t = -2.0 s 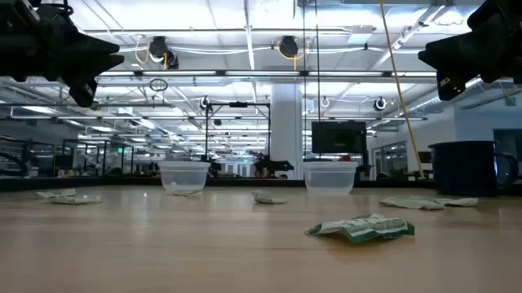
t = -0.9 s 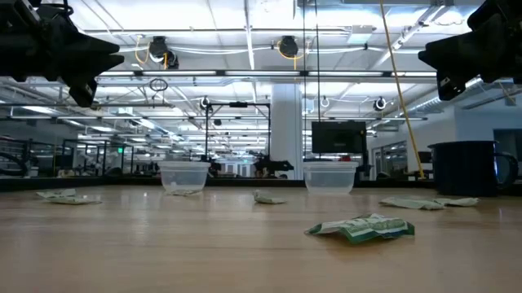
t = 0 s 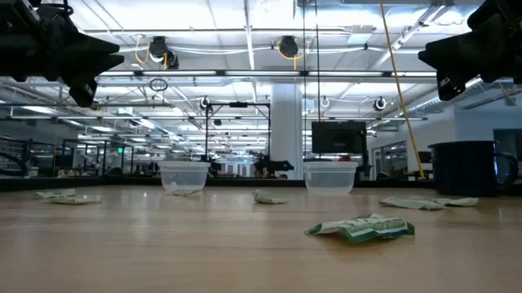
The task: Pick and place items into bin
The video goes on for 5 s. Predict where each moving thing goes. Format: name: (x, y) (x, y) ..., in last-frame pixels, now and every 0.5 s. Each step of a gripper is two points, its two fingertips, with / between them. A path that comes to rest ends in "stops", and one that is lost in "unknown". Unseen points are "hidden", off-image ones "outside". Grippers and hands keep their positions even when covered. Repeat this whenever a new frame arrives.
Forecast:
crumpled banknote: (56, 194) (56, 194) (56, 194) (56, 194) (56, 194) (56, 194) (56, 194) (56, 194) (57, 194) (71, 186) (132, 146)
robot's left gripper: (124, 58)/(119, 48) (124, 58)/(119, 48) (130, 65)/(130, 57) (130, 75)/(130, 68) (130, 64)/(130, 55) (123, 4)/outside (173, 45)/(175, 40) (126, 143)/(130, 139) (68, 182)/(74, 183) (77, 193)/(78, 194) (173, 117)/(173, 117)
robot's right gripper: (428, 59)/(422, 64) (428, 59)/(422, 64) (428, 59)/(422, 64) (428, 59)/(422, 64) (428, 59)/(422, 64) (426, 54)/(421, 59) (424, 57)/(419, 61) (425, 69)/(420, 73) (425, 76)/(419, 80) stops

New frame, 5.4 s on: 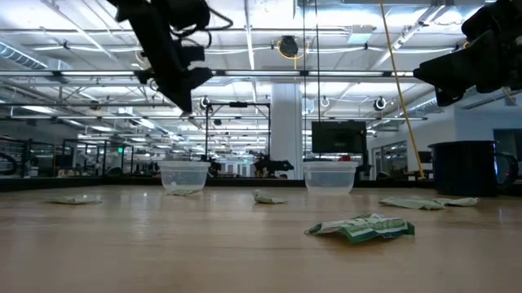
crumpled banknote: (181, 113) (182, 156) (180, 179) (179, 186) stops
crumpled banknote: (456, 202) (456, 202) (456, 202) (456, 202) (456, 202) (456, 202) (456, 202) (453, 201) (449, 201) (444, 200) (414, 175)
robot's left gripper: (192, 114)/(192, 114) (190, 163)/(190, 163) (187, 180)/(188, 180) (188, 182)/(189, 182) (186, 181)/(191, 183) (190, 160)/(196, 161) (210, 93)/(216, 89) (217, 85)/(223, 81) stops
robot's right gripper: (423, 78)/(418, 82) (423, 81)/(419, 85) (424, 83)/(419, 86) (424, 83)/(419, 87) (425, 83)/(419, 87) (435, 68)/(428, 72) (437, 78)/(423, 84) (455, 155)/(436, 155) (458, 185)/(441, 183) (451, 195)/(446, 193) (404, 155)/(404, 155)

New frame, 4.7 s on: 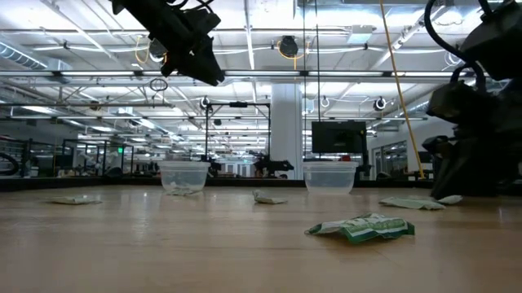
crumpled banknote: (442, 199) (374, 134) (332, 106) (330, 138) (330, 176) (330, 184) (330, 187) stops
robot's left gripper: (219, 84)/(225, 80) (219, 84)/(225, 80) (219, 84)/(225, 80) (218, 84)/(224, 80) (218, 84)/(224, 81) (218, 84)/(224, 81) (218, 84)/(224, 81) (212, 90)/(218, 87) (204, 89)/(206, 83) (200, 119)/(204, 117) (194, 175)/(201, 177)
robot's right gripper: (441, 188)/(441, 188) (369, 117)/(369, 117) (338, 92)/(338, 92) (341, 139)/(341, 139) (339, 166)/(339, 166) (339, 171)/(339, 170) (337, 170)/(337, 168) (328, 125)/(329, 124) (326, 105)/(326, 105) stops

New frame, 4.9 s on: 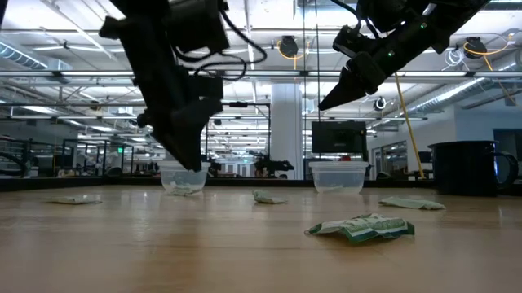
crumpled banknote: (184, 192) (184, 192) (184, 192) (184, 191) (187, 176) (195, 140) (196, 129) (185, 162) (182, 182) stops
robot's left gripper: (193, 168)/(200, 170) (201, 177)/(208, 179) (193, 184)/(201, 186) (191, 192)/(198, 193) (196, 193)/(196, 193) (215, 121)/(215, 121) (207, 123)/(207, 123) (196, 163)/(196, 163) (191, 185)/(192, 185) (190, 183)/(196, 184) (199, 148)/(206, 147)

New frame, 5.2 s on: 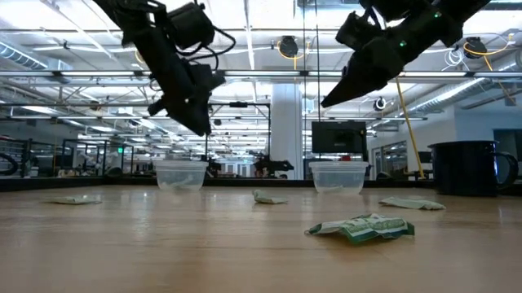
crumpled banknote: (412, 203) (412, 203) (412, 203) (411, 203) (408, 203) (405, 202) (401, 202) (396, 200) (342, 116) (349, 146) (347, 160)
robot's left gripper: (205, 135)/(211, 133) (215, 122)/(221, 119) (216, 121)/(222, 118) (217, 120)/(223, 117) stops
robot's right gripper: (332, 102)/(331, 103) (392, 117)/(381, 121) (417, 147)/(398, 149) (420, 190)/(403, 186) (402, 171)/(387, 169) (397, 190)/(384, 186) (396, 192)/(389, 189) (390, 182)/(389, 182) (349, 105)/(349, 105) (358, 134)/(358, 134) (353, 150)/(353, 150)

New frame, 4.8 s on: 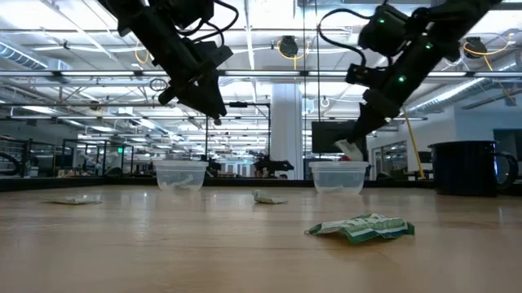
crumpled banknote: (349, 151) (345, 173) (343, 184) stops
crumpled banknote: (74, 200) (74, 200) (74, 200) (74, 200) (74, 200) (74, 200) (74, 200) (74, 200) (78, 200) (109, 177) (157, 138)
robot's left gripper: (221, 117)/(227, 114) (220, 118)/(226, 115) (220, 118)/(226, 115) (220, 118)/(226, 115) (230, 108)/(233, 104) (181, 106)/(179, 100) (94, 133)/(92, 127) (79, 184)/(76, 181) (67, 207)/(62, 205) (74, 205)/(74, 205) (140, 152)/(140, 152)
robot's right gripper: (354, 136)/(354, 136) (353, 164)/(353, 164) (352, 170)/(352, 170) (347, 164)/(347, 162) (340, 126)/(341, 125) stops

